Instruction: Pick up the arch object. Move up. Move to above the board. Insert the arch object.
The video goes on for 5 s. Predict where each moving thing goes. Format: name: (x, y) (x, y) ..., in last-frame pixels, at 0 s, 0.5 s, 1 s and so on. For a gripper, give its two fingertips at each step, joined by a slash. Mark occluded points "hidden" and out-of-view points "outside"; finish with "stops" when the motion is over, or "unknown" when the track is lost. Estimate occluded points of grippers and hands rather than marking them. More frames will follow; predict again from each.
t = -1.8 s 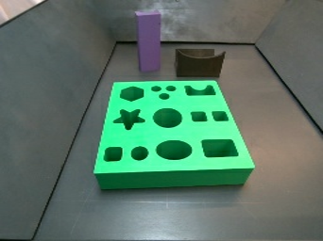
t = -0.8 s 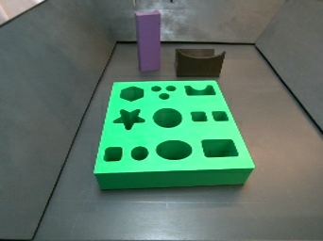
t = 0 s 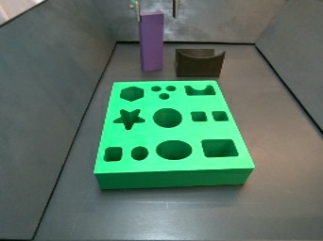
purple arch block: (152, 41) (152, 41) (155, 41) (155, 41) (155, 35) (154, 26) (150, 11) (147, 1) (146, 0) (148, 0) (150, 0)
gripper: (174, 19)/(142, 21) (170, 24)/(141, 28) (163, 26)/(149, 27) (162, 26)/(149, 27) (162, 25)/(149, 27) (162, 7)/(148, 9) outside outside outside outside outside

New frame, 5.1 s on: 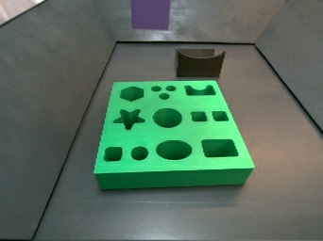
purple arch block: (151, 0) (157, 0) (159, 0) (158, 0) (158, 0) (163, 5) (183, 27) (191, 36) (195, 35) (206, 47) (207, 54)
gripper: outside outside outside outside outside outside (200, 4)/(178, 3) (206, 19)/(185, 18) (209, 17)/(188, 16) (219, 25)/(199, 24) (223, 37)/(202, 37)

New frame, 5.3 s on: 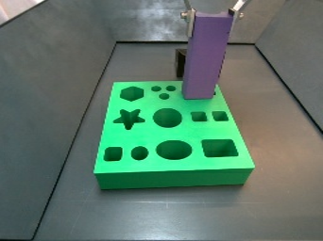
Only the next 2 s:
purple arch block: (206, 56) (201, 58) (197, 64) (195, 77) (200, 74)
green board with shaped holes: (171, 131) (167, 130) (164, 131) (156, 133) (161, 126)
gripper: (220, 37)/(199, 37) (216, 33)/(197, 33) (208, 45)/(189, 45) (207, 64)/(187, 64) (209, 61)/(190, 61)

